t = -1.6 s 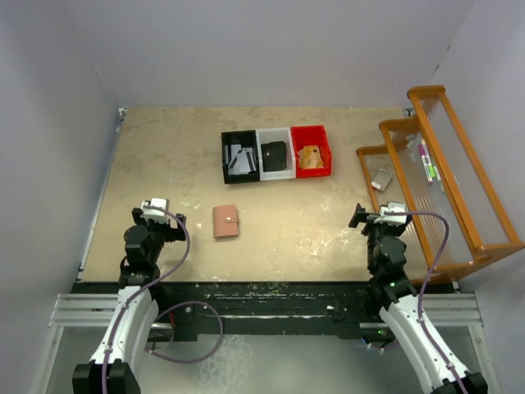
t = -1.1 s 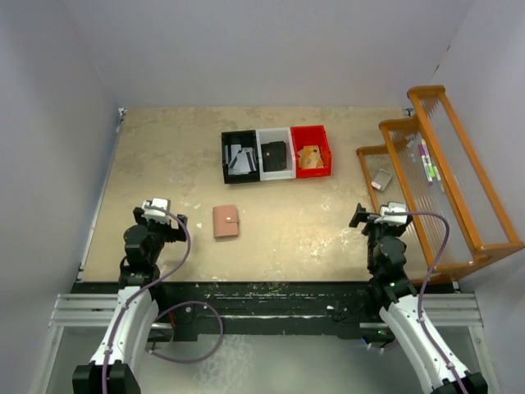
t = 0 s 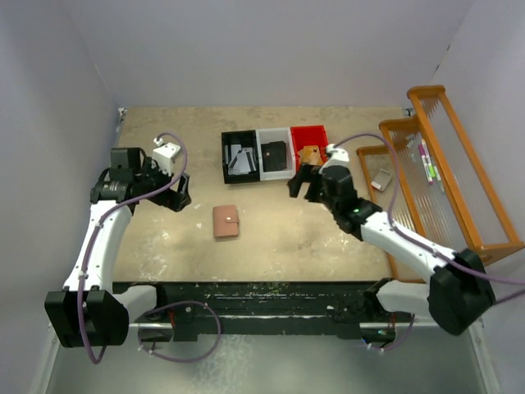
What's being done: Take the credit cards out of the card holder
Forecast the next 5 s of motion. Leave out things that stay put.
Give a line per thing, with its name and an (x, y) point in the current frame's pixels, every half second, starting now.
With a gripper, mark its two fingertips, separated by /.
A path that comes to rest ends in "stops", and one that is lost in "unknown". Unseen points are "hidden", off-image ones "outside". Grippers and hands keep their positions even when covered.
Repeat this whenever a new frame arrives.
pink leather card holder: (226, 222) (226, 222) (226, 222) (226, 222) hidden (229, 198) (218, 187) (208, 189) (202, 191) (197, 194) (191, 194)
robot's left gripper: (166, 188)/(190, 201) (160, 193)/(184, 205) (160, 192)/(184, 204) (159, 189)/(183, 200) (164, 190)/(188, 199) (183, 182)/(202, 185) (195, 177)/(206, 178) (193, 176)/(202, 177) (199, 182)/(201, 182) (190, 181)/(193, 181) (184, 180)/(188, 180)
robot's right gripper: (290, 181)/(316, 184) (244, 190)/(272, 190) (212, 231)/(239, 223) (214, 228)/(239, 222) (227, 227)/(244, 222) (221, 194)/(241, 190) (210, 199)/(230, 193) (198, 201)/(218, 193) (194, 204)/(219, 193) (205, 189)/(231, 183) (195, 199)/(218, 193)

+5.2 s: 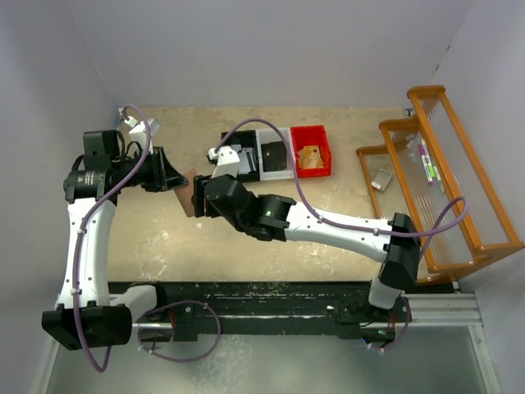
pink leather card holder: (190, 194) (189, 194) (190, 195) (191, 196) (196, 195) (201, 193) (205, 191) (211, 203) (216, 216) (224, 215) (214, 229)
robot's left gripper: (183, 180)/(187, 180) (182, 181)/(187, 181) (182, 182)/(187, 182) (182, 185)/(187, 185) (188, 181)/(192, 181) (193, 178)/(196, 179) (195, 178)/(197, 179) (195, 180)/(198, 182) (190, 187)/(202, 201) (186, 189)/(199, 220) (195, 193)/(204, 228)
robot's right gripper: (193, 197)/(214, 192) (194, 188)/(202, 186) (201, 186)/(202, 185) (226, 185)/(229, 184) (220, 193)/(240, 184) (204, 191)/(221, 183) (222, 179)/(229, 177) (227, 178)/(227, 178) (222, 177)/(222, 177) (210, 192)/(210, 192) (198, 203)/(199, 203)

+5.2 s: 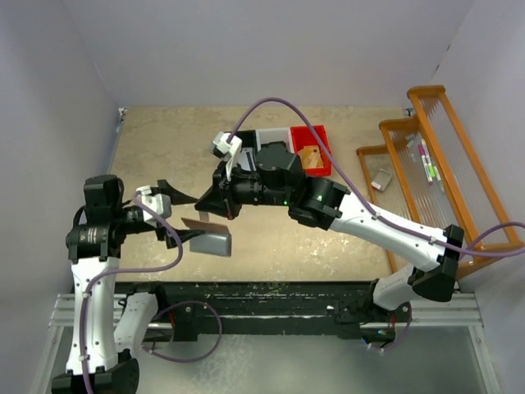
pink leather card holder: (208, 236) (210, 219) (212, 201) (213, 187) (213, 188) (212, 190) (211, 191) (210, 190) (211, 191) (212, 192) (214, 193)
robot's left gripper: (199, 200)/(205, 230) (204, 221)/(204, 221) (202, 202)/(202, 202) (201, 178)/(201, 178) (200, 181)/(200, 181) (200, 182)/(200, 182) (199, 184)/(199, 184) (199, 184)/(199, 184) (199, 184)/(199, 184) (199, 185)/(199, 185) (199, 171)/(199, 182)
robot's right gripper: (196, 203)/(197, 203) (196, 202)/(196, 201) (230, 208)/(242, 184) (243, 235)/(251, 211) (235, 225)/(240, 203) (232, 225)/(234, 205) (228, 217)/(228, 202) (227, 213)/(227, 200) (219, 192)/(221, 176) (212, 184)/(212, 180) (217, 188)/(217, 187)

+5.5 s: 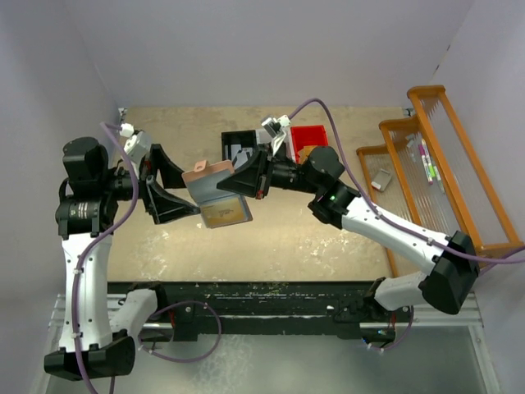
pink leather card holder: (217, 195) (212, 193) (212, 194) (212, 190) (216, 165) (210, 164) (209, 169) (212, 174) (211, 177) (218, 174) (227, 168)
gold credit card: (223, 213) (218, 209) (218, 210) (215, 205) (210, 180) (200, 178) (199, 179) (202, 179) (203, 182) (208, 179) (216, 171)
robot's left gripper: (201, 183)/(200, 207) (202, 193)/(202, 198) (203, 195)/(203, 195) (203, 188)/(203, 208) (204, 183)/(206, 194) (203, 177)/(202, 187) (203, 180)/(203, 181) (202, 179)/(203, 180) (202, 183)/(203, 184) (202, 186)/(206, 192) (203, 182)/(205, 189)
robot's right gripper: (217, 183)/(218, 183) (212, 180)/(212, 180) (204, 190)/(207, 176) (207, 190)/(207, 190) (218, 156)/(218, 156) (207, 158)/(207, 158) (212, 166)/(213, 165) (221, 165)/(222, 162) (216, 183)/(217, 182) (227, 186)/(227, 185) (232, 176)/(232, 176)

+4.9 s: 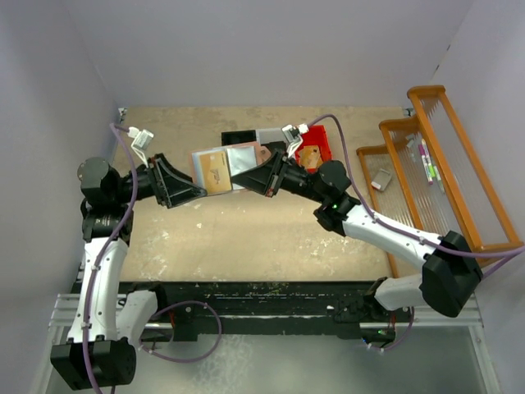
pink leather card holder: (227, 168) (220, 176) (218, 179) (217, 179) (216, 180) (214, 183) (216, 184) (214, 187) (212, 193) (212, 195) (210, 201)
gold credit card: (216, 172) (209, 179) (207, 182) (207, 181) (206, 181) (206, 183) (208, 185) (205, 190) (204, 197) (210, 196) (211, 200)
robot's left gripper: (204, 184)/(206, 190) (204, 181)/(205, 186) (205, 183)/(205, 185) (205, 184)/(206, 185) (202, 183)/(203, 184) (202, 187)/(204, 188) (205, 189)/(205, 190) (204, 190)/(204, 191) (207, 196)/(206, 199) (205, 196)/(204, 199) (203, 200)/(203, 201)
robot's right gripper: (232, 177)/(232, 177) (224, 185)/(224, 185) (224, 184)/(224, 184) (224, 188)/(228, 185) (260, 146)/(271, 145) (208, 189)/(215, 185) (219, 193)/(223, 189) (215, 190)/(216, 190) (211, 197)/(211, 197) (218, 194)/(218, 194) (219, 196)/(220, 195)

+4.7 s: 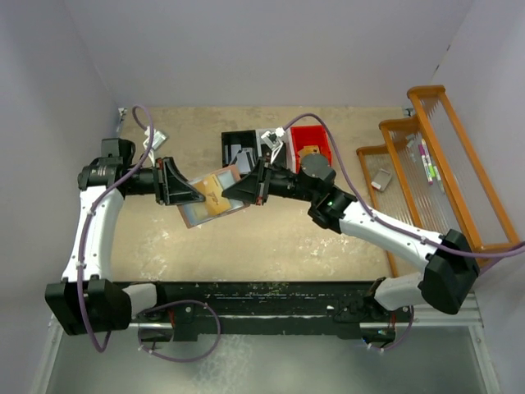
pink leather card holder: (213, 196) (209, 203) (207, 204) (201, 203) (197, 196) (200, 197) (202, 198) (203, 198) (203, 198) (207, 196) (222, 182)
gold credit card: (212, 195) (212, 202) (233, 193) (304, 152) (315, 144) (313, 150) (310, 156) (310, 157) (310, 157) (310, 157) hidden
robot's left gripper: (205, 194)/(205, 196) (202, 201)/(202, 203) (200, 202)/(200, 204) (194, 199)/(196, 201) (190, 194)/(192, 196) (192, 194)/(194, 196) (194, 194)/(196, 196) (195, 193)/(196, 195) (196, 193)/(197, 195) (194, 188)/(199, 197) (204, 172)/(212, 181)
robot's right gripper: (223, 192)/(223, 191) (212, 200)/(213, 199) (233, 187)/(233, 187) (307, 155)/(307, 155) (314, 144)/(314, 144) (306, 153)/(308, 153) (304, 133)/(329, 136) (215, 180)/(228, 159) (203, 199)/(212, 184) (210, 194)/(210, 193) (221, 183)/(221, 183)

